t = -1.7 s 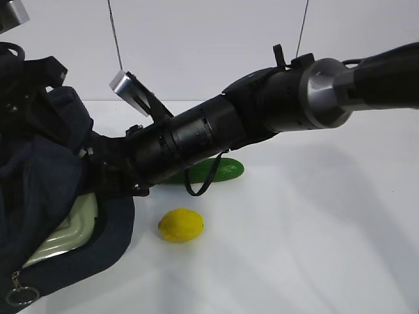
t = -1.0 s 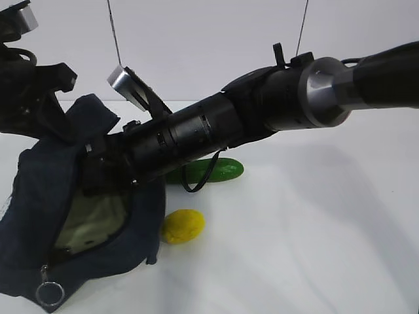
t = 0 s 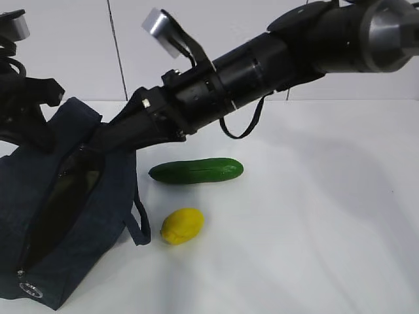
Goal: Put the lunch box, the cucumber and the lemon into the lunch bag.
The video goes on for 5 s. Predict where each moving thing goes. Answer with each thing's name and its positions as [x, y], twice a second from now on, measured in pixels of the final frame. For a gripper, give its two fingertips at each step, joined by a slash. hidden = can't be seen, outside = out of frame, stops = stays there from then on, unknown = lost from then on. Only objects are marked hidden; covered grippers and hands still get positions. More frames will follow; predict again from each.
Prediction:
navy lunch bag: [63, 206] [64, 206] [66, 205] [67, 205] [67, 204] [67, 204] [67, 204] [67, 204] [67, 204] [68, 204] [71, 202]
pale green lunch box: [62, 213] [63, 212] [65, 212] [66, 212] [67, 211] [67, 211] [67, 211] [67, 211] [67, 211] [68, 211] [72, 211]
green cucumber: [196, 171] [196, 171] [196, 171] [197, 171] [197, 171] [197, 172] [198, 173] [224, 157] [219, 123] [181, 104] [158, 127]
robot's left gripper: [53, 147]/[53, 147] [55, 147]/[55, 147] [58, 143]/[58, 143] [59, 141]/[59, 141] [59, 140]/[59, 140] [59, 139]/[59, 139] [59, 139]/[59, 139] [59, 139]/[59, 139] [59, 139]/[59, 139] [60, 139]/[60, 139] [61, 135]/[61, 135]
robot's right gripper: [100, 146]/[119, 146] [187, 117]/[193, 98] [213, 162]/[211, 140] [198, 166]/[196, 140] [190, 181]/[187, 156] [193, 190]/[190, 166] [192, 184]/[190, 168] [225, 179]/[222, 164] [203, 127]/[214, 114] [153, 90]/[177, 95] [126, 107]/[155, 115]

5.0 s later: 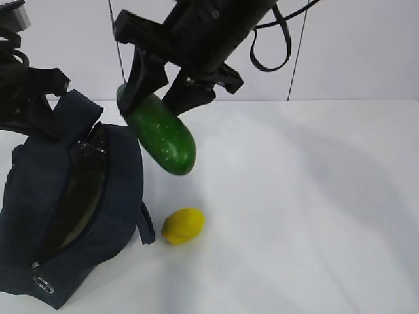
navy lunch bag: [71, 201] [71, 201] [72, 201] [73, 201] [75, 200] [74, 200] [74, 200] [74, 200] [74, 200] [68, 201] [54, 204]
pale green lunch box: [72, 211] [72, 211] [73, 211] [74, 211] [78, 211] [76, 211] [76, 211] [76, 211] [76, 211] [70, 211] [55, 212]
green cucumber: [156, 130] [135, 175] [110, 164] [97, 170] [95, 176] [71, 211] hidden hidden hidden hidden [31, 211]
robot's left gripper: [61, 135]/[61, 135] [61, 134]/[61, 134] [63, 134]/[63, 134] [64, 133]/[64, 133] [66, 132]/[66, 132] [65, 133]/[65, 133] [65, 133]/[65, 133] [65, 133]/[65, 133] [65, 133]/[65, 133] [62, 135]/[62, 135] [43, 146]/[43, 146]
robot's right gripper: [123, 113]/[153, 121] [104, 154]/[136, 161] [85, 126]/[114, 139] [77, 149]/[102, 162] [71, 143]/[97, 151] [62, 146]/[97, 152] [68, 159]/[101, 161] [175, 137]/[195, 127] [236, 144]/[238, 119] [238, 157]/[235, 131] [236, 190]/[228, 164]

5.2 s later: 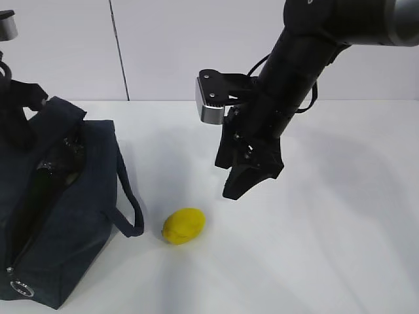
navy lunch bag: [49, 205] [40, 204] stops
green cucumber: [31, 211] [19, 211] stops
yellow lemon: [183, 226] [183, 226] [183, 226] [183, 226] [183, 226] [183, 226] [183, 226] [183, 226] [183, 227] [182, 222] [170, 185]
robot's left gripper: [31, 146]/[31, 146] [9, 141]/[9, 141] stops
robot's right gripper: [230, 195]/[221, 168] [218, 219]/[203, 193] [196, 211]/[183, 180] [199, 224]/[182, 193] [197, 231]/[182, 200] [191, 229]/[178, 198] [191, 231]/[177, 200] [187, 237]/[174, 206] [188, 243]/[176, 214] [190, 250]/[181, 231] [183, 193]/[176, 175]

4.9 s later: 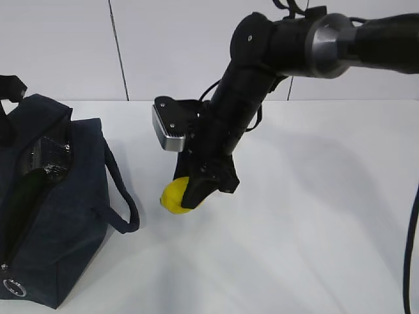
navy lunch bag: [40, 203] [43, 201] [52, 199] [61, 196] [66, 195] stops
green cucumber: [19, 210] [26, 208] hidden hidden hidden hidden hidden hidden hidden [46, 199] [46, 199]
yellow lemon: [182, 194] [132, 159] [114, 157] [97, 156] [88, 163] [89, 178] [90, 190] stops
robot's left gripper: [12, 140]/[12, 140] [20, 133]/[20, 133] [35, 128]/[35, 128] [48, 124]/[48, 124] [48, 127]/[48, 127] [48, 127]/[48, 127] [48, 127]/[48, 127] [48, 126]/[48, 126] [49, 123]/[49, 123] stops
robot's right gripper: [187, 206]/[179, 188] [125, 163]/[130, 150] [74, 117]/[87, 114] [76, 155]/[89, 150] [77, 158]/[93, 148] [78, 162]/[90, 149] [117, 124]/[136, 113] [130, 134]/[154, 131] [143, 151]/[163, 148] [139, 139]/[160, 145] [137, 169]/[157, 177]

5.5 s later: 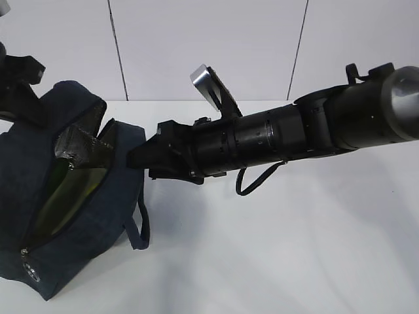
navy lunch bag: [65, 192] [66, 190] [66, 190] [70, 185] [93, 177] [139, 177] [182, 184] [192, 183] [194, 183] [196, 184] [195, 188]
pale green lunch box: [71, 204] [71, 203] [71, 203] [78, 199] [100, 191] [144, 188] [185, 193] [194, 191] [197, 190] [198, 190] [197, 194]
green cucumber: [46, 198] [47, 198] [48, 197] [58, 195] [86, 191] hidden hidden hidden hidden hidden hidden
yellow lemon: [91, 190] [91, 190] [92, 190] hidden hidden [161, 226] [185, 243] [195, 239] [195, 235] hidden hidden
robot's left gripper: [49, 121]/[49, 121] [49, 120]/[49, 120] [51, 119]/[51, 119] [50, 123]/[50, 123] [83, 113]/[83, 113] [133, 122]/[133, 122] [167, 150]/[167, 150] [166, 139]/[166, 139] [172, 147]/[172, 147] [176, 154]/[176, 154] [175, 155]/[175, 155]
robot's right gripper: [128, 164]/[147, 172] [125, 173]/[143, 182] [126, 179]/[136, 183] [136, 175]/[136, 175] [148, 148]/[149, 148] [185, 137]/[186, 137] [219, 148]/[220, 148] [228, 139]/[228, 139] [238, 139]/[239, 139] [239, 136]/[240, 136] [227, 150]/[241, 142]

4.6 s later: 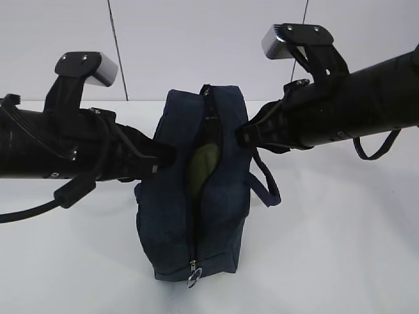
navy lunch bag: [196, 184] [195, 189] [194, 194] [193, 193] [193, 193] [200, 191] [209, 187] [209, 187] [209, 187] stops
pale green lunch box: [198, 190] [197, 195] [195, 201] [194, 201] [194, 201] [202, 201] [213, 200] stops
yellow lemon: hidden hidden [200, 234] [200, 232] [200, 232] [207, 230] [217, 226] [217, 226] [217, 226] [217, 226] hidden
robot's left gripper: [176, 154]/[176, 154] [174, 155]/[174, 155] [166, 153]/[166, 153] [161, 151]/[161, 151] [161, 150]/[161, 150] [156, 138]/[176, 145] [127, 84]/[149, 86] [148, 152]/[165, 159] [149, 176]/[167, 183] [166, 183]/[188, 186] [171, 186]/[193, 185]
robot's right gripper: [238, 138]/[239, 138] [226, 151]/[241, 143] [219, 166]/[233, 155] [229, 231]/[237, 213] [239, 289]/[247, 267] [246, 297]/[253, 273] [248, 300]/[254, 277] outside/[266, 294] outside/[264, 309] outside/[262, 302] [254, 312]/[264, 290]

